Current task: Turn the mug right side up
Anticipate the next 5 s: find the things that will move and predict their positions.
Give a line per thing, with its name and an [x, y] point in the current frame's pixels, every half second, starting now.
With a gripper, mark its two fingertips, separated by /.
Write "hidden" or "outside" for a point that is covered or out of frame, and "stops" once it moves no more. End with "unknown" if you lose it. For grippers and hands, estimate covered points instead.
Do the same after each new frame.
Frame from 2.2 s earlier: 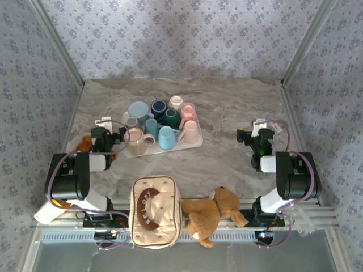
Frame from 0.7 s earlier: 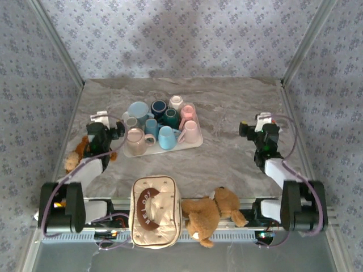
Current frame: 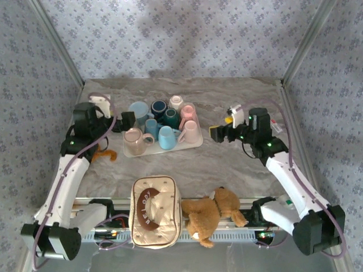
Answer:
pale pink mug: [190, 132] [190, 132] [190, 132] [190, 132] [190, 132] [190, 132] [192, 130] [196, 120] [198, 100] [201, 95] [199, 94]
robot's left gripper: [112, 113]/[132, 113] [140, 126]/[155, 130] [144, 126]/[159, 130] [144, 126]/[159, 130] [148, 128]/[161, 131] [149, 128]/[162, 131] [150, 129]/[162, 131] [156, 124]/[165, 128] [180, 119]/[188, 132] [183, 110]/[189, 122] [188, 106]/[193, 120]
robot's right gripper: [210, 128]/[225, 120] [194, 140]/[207, 129] [186, 129]/[204, 124] [183, 128]/[200, 125] [182, 128]/[198, 126] [183, 128]/[195, 125] [187, 125]/[199, 123] [196, 111]/[207, 114] [205, 91]/[211, 97] [210, 88]/[212, 94] [210, 85]/[210, 92]

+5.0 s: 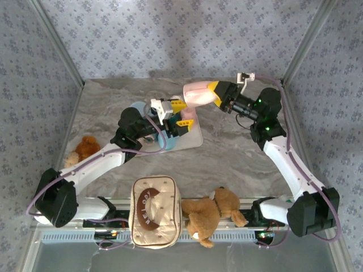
pale pink mug: [199, 94] [197, 94] [196, 94] [189, 92] [172, 91] [124, 95] [94, 106] [84, 118] [83, 119] [83, 116] [83, 115]
robot's left gripper: [188, 106]/[193, 120] [190, 103]/[194, 113] [192, 103]/[193, 107] [193, 105]/[193, 105] [172, 101]/[172, 101] [125, 103]/[125, 103] [98, 114]/[98, 114] [92, 125]/[92, 125] [88, 120]/[88, 120] [87, 118]/[88, 118] [85, 118]/[91, 118]
robot's right gripper: [209, 85]/[209, 92] [208, 85]/[207, 92] [205, 85]/[204, 92] [207, 88]/[209, 97] [214, 101]/[222, 105] [198, 114]/[209, 114] [194, 117]/[205, 115] [192, 117]/[204, 115] [189, 108]/[200, 108] [188, 104]/[199, 104] [188, 103]/[198, 104]

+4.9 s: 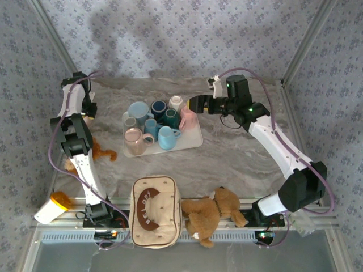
robot's left gripper: [85, 118]/[90, 118] [83, 115]/[92, 116] [84, 110]/[95, 111] [107, 99]/[125, 102] [136, 112]/[148, 118] [138, 116]/[151, 117] [139, 117]/[152, 118] [138, 118]/[151, 119] stops
robot's right gripper: [188, 104]/[198, 104] [187, 103]/[199, 103] [188, 105]/[201, 105] [195, 111]/[211, 109] [195, 115]/[213, 117] [189, 113]/[206, 119] [185, 108]/[202, 116] [182, 106]/[198, 113] [182, 110]/[198, 116] stops

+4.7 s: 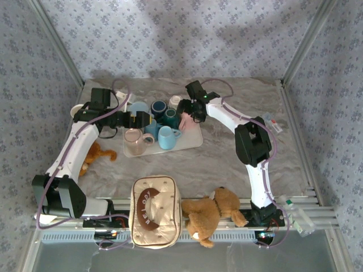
bright pink mug: [187, 118] [189, 119] [190, 114] [186, 106] [185, 97] [184, 93] [181, 92] stops
robot's left gripper: [137, 120]/[151, 120] [137, 120]/[151, 120] [138, 121]/[152, 121] [145, 119]/[156, 118] [150, 110]/[157, 108] [155, 99]/[156, 92] [161, 95]/[161, 89] [166, 93]/[167, 90] [170, 89]/[170, 88] [172, 86]/[172, 85] [172, 86]/[172, 86]
robot's right gripper: [182, 111]/[197, 117] [183, 111]/[197, 117] [187, 107]/[200, 112] [185, 97]/[197, 102] [191, 90]/[200, 95] [193, 87]/[199, 90] [188, 87]/[191, 91] [188, 87]/[191, 91] [188, 88]/[189, 92] stops

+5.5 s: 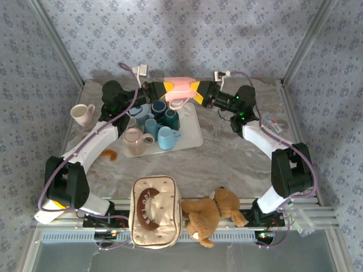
bright pink mug: [180, 91] [171, 94] [144, 99] [110, 103] [104, 107] stops
robot's left gripper: [172, 85]/[172, 85] [170, 90]/[170, 91] [144, 94]/[144, 94] [112, 98]/[113, 97] [107, 102]/[108, 102] [110, 99]/[111, 99] [110, 104]/[111, 104] [110, 105]/[111, 105] [105, 104]/[113, 103] [100, 93]/[113, 93] [123, 112]/[135, 111]
robot's right gripper: [192, 85]/[191, 92] [205, 93]/[210, 100] [209, 108]/[220, 110] [207, 111]/[219, 113] [207, 113]/[219, 114] [206, 113]/[218, 115] [205, 114]/[216, 116] [204, 113]/[215, 116] [203, 113]/[214, 116] [203, 113]/[217, 115] [190, 129]/[202, 120]

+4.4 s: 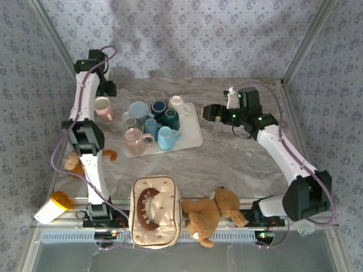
light blue mug: [167, 138] [167, 138] [167, 138] [167, 138] [167, 138] [167, 138] [168, 138] [170, 138] [176, 119] [183, 105] [181, 102]
robot's left gripper: [100, 96]/[112, 96] [117, 106]/[131, 105] [134, 124]/[144, 123] [134, 124]/[143, 123] [134, 124]/[143, 123] [134, 124]/[143, 123] [134, 125]/[143, 123] [135, 125]/[144, 124] [140, 122]/[147, 121] [146, 116]/[151, 117] [152, 108]/[158, 112]
robot's right gripper: [203, 112]/[216, 115] [196, 123]/[209, 118] [173, 150]/[177, 133] [166, 146]/[168, 128] [162, 143]/[165, 124] [163, 144]/[165, 129] [164, 143]/[165, 130] [166, 140]/[170, 127] [175, 119]/[184, 109] [185, 101]/[193, 98] [189, 92]/[193, 95]

